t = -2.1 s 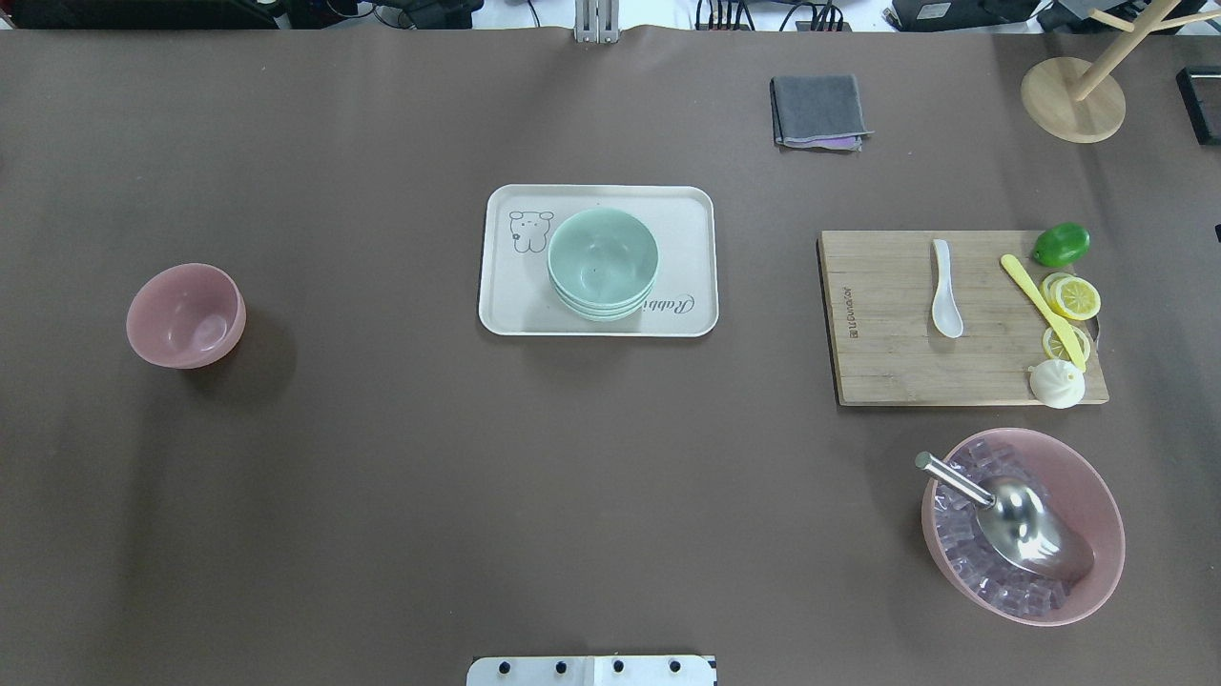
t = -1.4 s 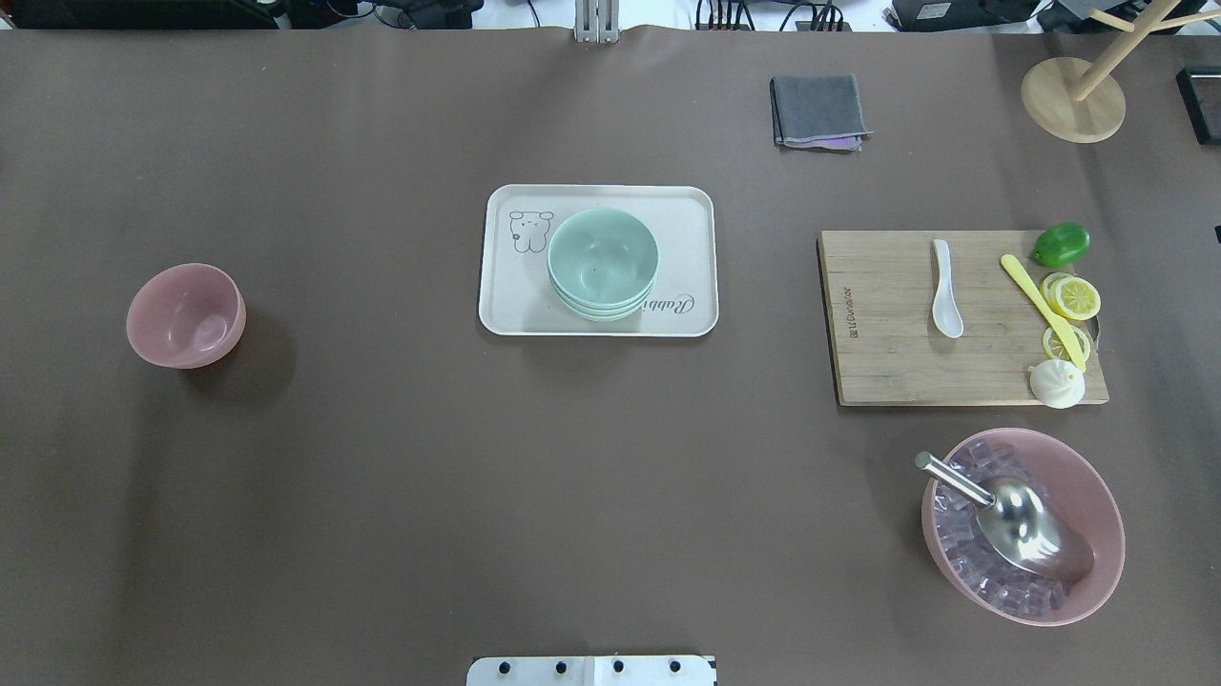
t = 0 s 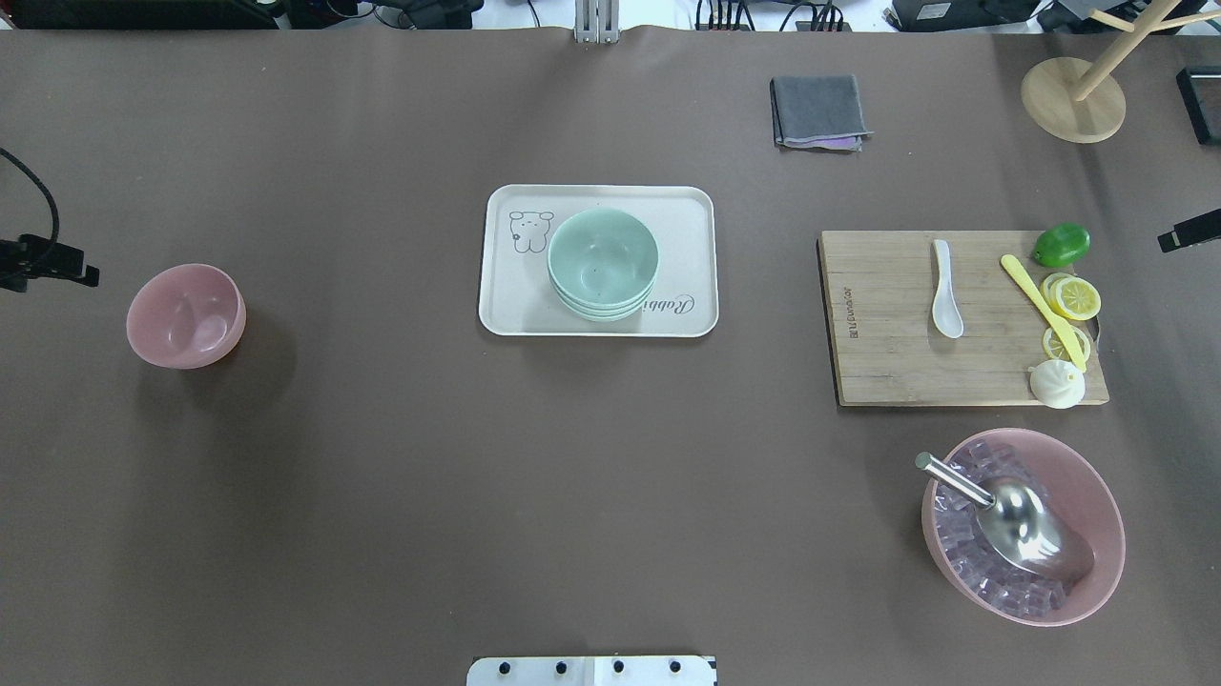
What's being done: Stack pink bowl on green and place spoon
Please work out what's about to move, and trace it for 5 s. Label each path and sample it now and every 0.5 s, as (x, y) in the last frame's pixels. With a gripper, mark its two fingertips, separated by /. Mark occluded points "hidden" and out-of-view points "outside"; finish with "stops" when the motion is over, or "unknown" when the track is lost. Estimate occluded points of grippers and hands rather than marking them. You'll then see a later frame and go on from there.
small pink bowl: (185, 316) (185, 316) (190, 316) (206, 313) (285, 253) (409, 221) (526, 206) (569, 214) (597, 232) (599, 241) (600, 250)
white ceramic spoon: (944, 293) (944, 293) (944, 293) (944, 293) (944, 293) (944, 293) (944, 293) (945, 294) (939, 289) (891, 252) (844, 216)
robot's left gripper: (24, 282)/(91, 278) (98, 314)/(161, 312) (121, 319)/(169, 318) (157, 318)/(160, 318) (238, 265)/(241, 265) (376, 215)/(379, 214) (469, 225)/(472, 224) (509, 232)/(512, 231) (536, 246)/(539, 245) (545, 246)/(548, 245) (508, 248)/(555, 235)
robot's right gripper: (1167, 243)/outside (1160, 245)/outside (1158, 249)/(1219, 235) (1151, 242)/(1212, 227) (1062, 218)/(1124, 209) (947, 243)/(1009, 245) (916, 287)/(973, 292) (931, 295)/(960, 298) (934, 296)/(953, 297) (927, 285)/(945, 287) (857, 230)/(876, 234)

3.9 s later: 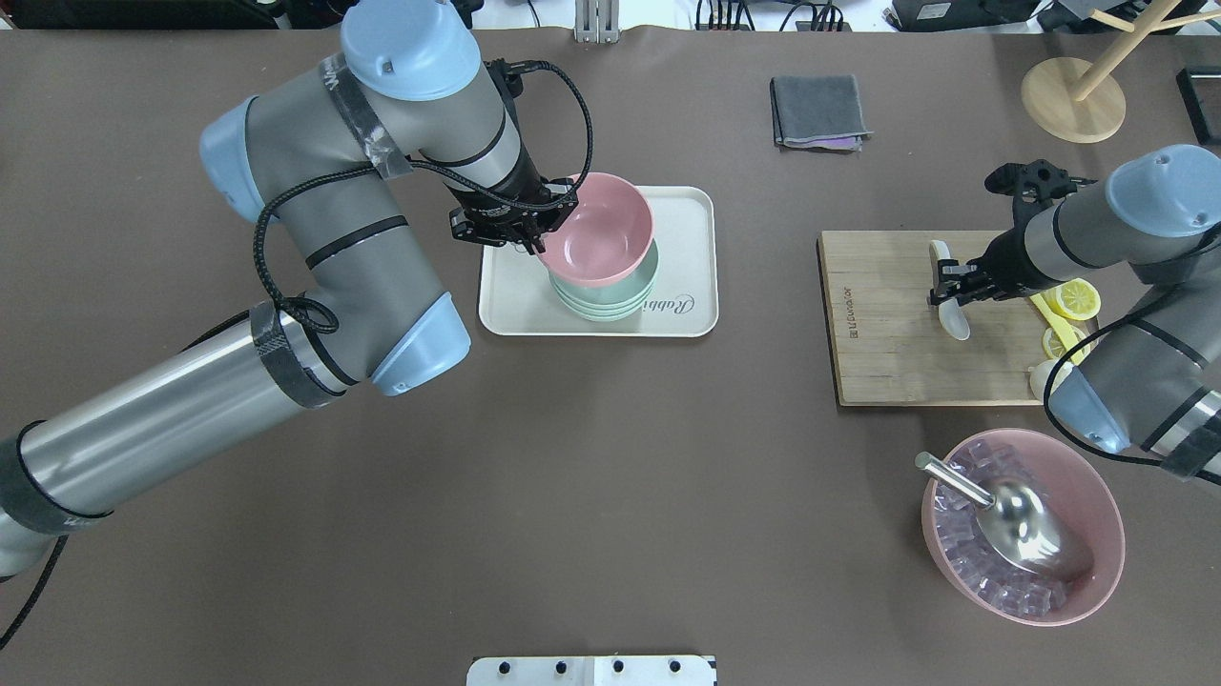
white ceramic spoon: (948, 295) (900, 259) (852, 223) (745, 194) (666, 222) (615, 243) stops
robot's left gripper: (533, 245)/(536, 244) (543, 246)/(546, 245) (526, 249)/(564, 239) (340, 241)/(413, 219) (193, 248)/(266, 234) (180, 251)/(254, 238) (130, 267)/(205, 257) outside/(45, 303) outside outside outside
robot's right gripper: (935, 296)/(954, 298) (930, 290)/(949, 291) (876, 244)/(895, 247) (737, 183)/(756, 191) (601, 204)/(621, 214) (620, 223)/(661, 242) (773, 202)/(841, 227) (1014, 196)/(1084, 196) (1184, 193)/outside (1200, 198)/outside (1201, 198)/outside

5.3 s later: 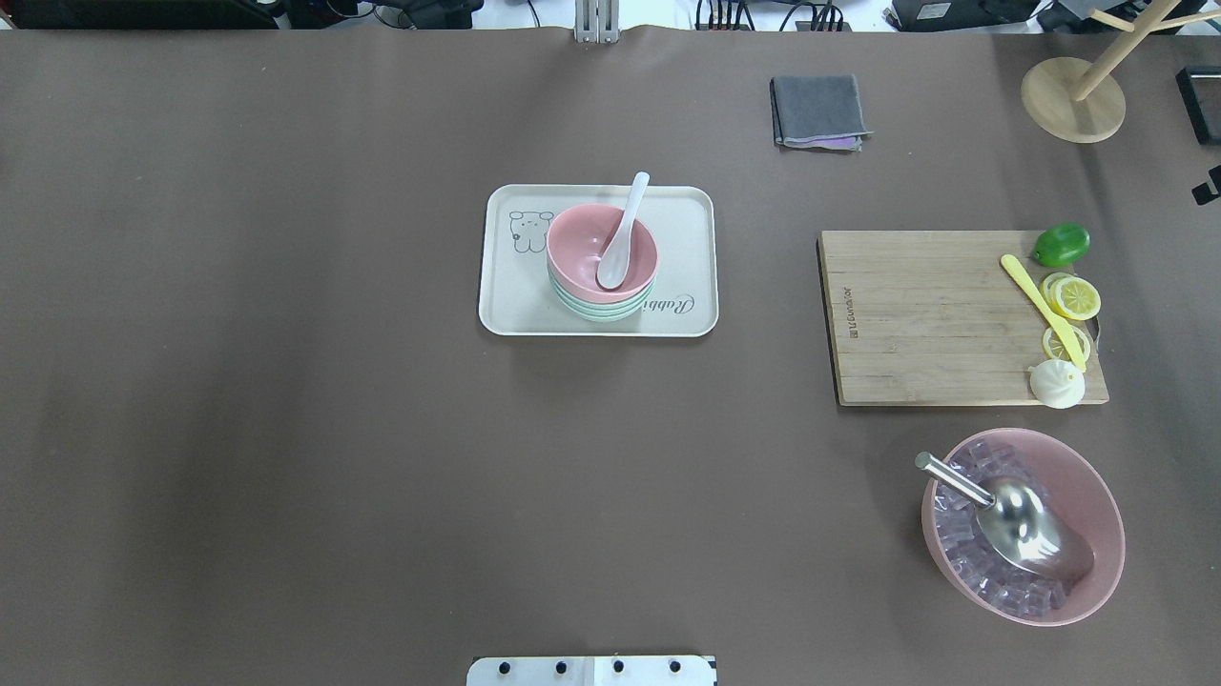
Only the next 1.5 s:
robot's right gripper: (1203, 198)/outside (1205, 196)/outside (1213, 178)/outside outside

